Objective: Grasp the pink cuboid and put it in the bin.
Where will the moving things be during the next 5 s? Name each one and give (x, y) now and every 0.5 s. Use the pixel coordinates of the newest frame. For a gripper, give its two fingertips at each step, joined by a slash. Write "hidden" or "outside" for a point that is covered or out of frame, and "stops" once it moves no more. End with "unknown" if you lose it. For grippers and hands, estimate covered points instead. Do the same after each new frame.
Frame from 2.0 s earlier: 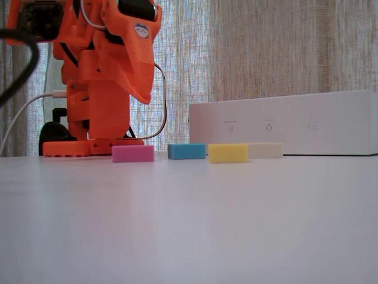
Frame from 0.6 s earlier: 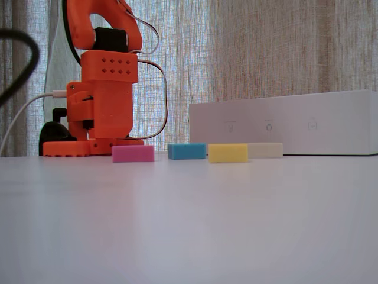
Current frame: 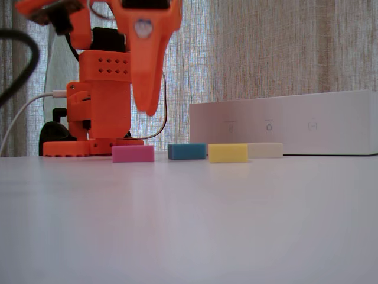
orange gripper: (151, 115)/(142, 111) (131, 157)/(133, 154) (137, 160)/(136, 157) outside outside outside outside outside (141, 68)/(138, 71) (141, 95)/(138, 98) (142, 108)/(139, 110)

